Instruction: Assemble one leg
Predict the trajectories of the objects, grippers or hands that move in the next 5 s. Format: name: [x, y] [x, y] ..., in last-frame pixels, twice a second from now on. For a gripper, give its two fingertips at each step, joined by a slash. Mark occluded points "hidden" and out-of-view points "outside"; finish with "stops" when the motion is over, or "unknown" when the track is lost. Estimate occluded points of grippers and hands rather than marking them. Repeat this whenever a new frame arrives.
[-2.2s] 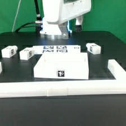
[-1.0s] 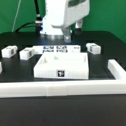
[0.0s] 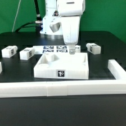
white square tabletop: [62, 66] [62, 66] [62, 66] [62, 66] [62, 66] [62, 67] [65, 68] [71, 69] [81, 71] [87, 72] [89, 72]
robot gripper: [72, 54]/[72, 45] [69, 57]/[69, 48] [65, 61]/[65, 51] [64, 61]/[64, 54] [64, 60]/[64, 56] [64, 59]/[64, 57] [64, 61]/[64, 58] [66, 62]/[66, 60] [75, 64]/[75, 61] [81, 66]/[80, 61] [83, 68]/[81, 61]

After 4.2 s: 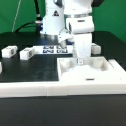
white square tabletop: [87, 71] [88, 72] [89, 73] [90, 73] stops
robot gripper: [81, 64]/[80, 62] [82, 66]/[80, 61] [83, 68]/[81, 60] [84, 69]/[81, 59] [84, 62]/[81, 53] [83, 57]/[81, 49] [79, 56]/[87, 50] [85, 51]/[101, 47] [88, 50]/[104, 45] [89, 49]/[104, 44] [91, 49]/[104, 43]

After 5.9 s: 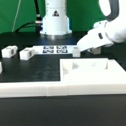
white table leg with tags: [94, 48] [94, 48] [94, 48] [95, 42] [97, 40] [97, 42] [95, 41] [91, 40] [98, 41] [108, 42] [111, 44]
robot gripper: [87, 52]/[99, 46] [88, 52]/[99, 47] [90, 51]/[96, 48] [92, 44]/[98, 41] [94, 41]/[100, 39] [94, 43]/[101, 40] [91, 43]/[99, 40] [87, 41]/[95, 39] [93, 42]/[102, 40] [103, 43]/[112, 41] [105, 45]/[115, 42]

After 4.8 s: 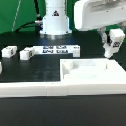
white square tabletop: [90, 73] [90, 73] [90, 73] [90, 73] [88, 72] [86, 72] stops
white table leg with tags: [114, 43] [106, 46] [111, 53] [116, 59] [114, 61] [112, 62] stops
robot gripper: [108, 44]/[118, 41] [100, 46]/[110, 44] [105, 53]/[116, 50] [109, 59]/[120, 56] [108, 61]/[118, 59] [103, 62]/[119, 59] [100, 62]/[121, 58] [99, 62]/[123, 58] [99, 57]/[123, 52] [98, 60]/[119, 51] [98, 60]/[120, 52]

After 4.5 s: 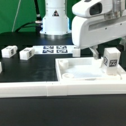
white square tabletop: [86, 72] [86, 72] [86, 72] [86, 72] [86, 72] [86, 72] [87, 72] [90, 73] stops
robot gripper: [98, 60]/[119, 51] [98, 60]/[120, 52] [97, 60]/[120, 52] [98, 62]/[120, 54] [100, 68]/[120, 61] [104, 66]/[115, 63] [104, 66]/[116, 64] [105, 64]/[118, 66] [104, 63]/[117, 68] [102, 63]/[121, 68] [99, 64]/[125, 64]

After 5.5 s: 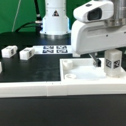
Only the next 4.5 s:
white square tabletop: [90, 73] [89, 73] [89, 73] [90, 72] [90, 72] [90, 72] [90, 72] [90, 72] [89, 72] [87, 72]
white table leg with tags: [113, 63] [112, 63] [111, 63] [111, 63] [111, 63] [112, 63] [113, 63] [113, 63] [111, 63] [109, 63]
robot gripper: [100, 67]/[125, 61] [104, 67]/[119, 63] [105, 66]/[117, 64] [104, 64]/[117, 66] [105, 62]/[115, 67] [104, 62]/[117, 68] [100, 62]/[124, 68] [97, 64]/[125, 64] [98, 65]/[120, 63] [103, 65]/[116, 64]

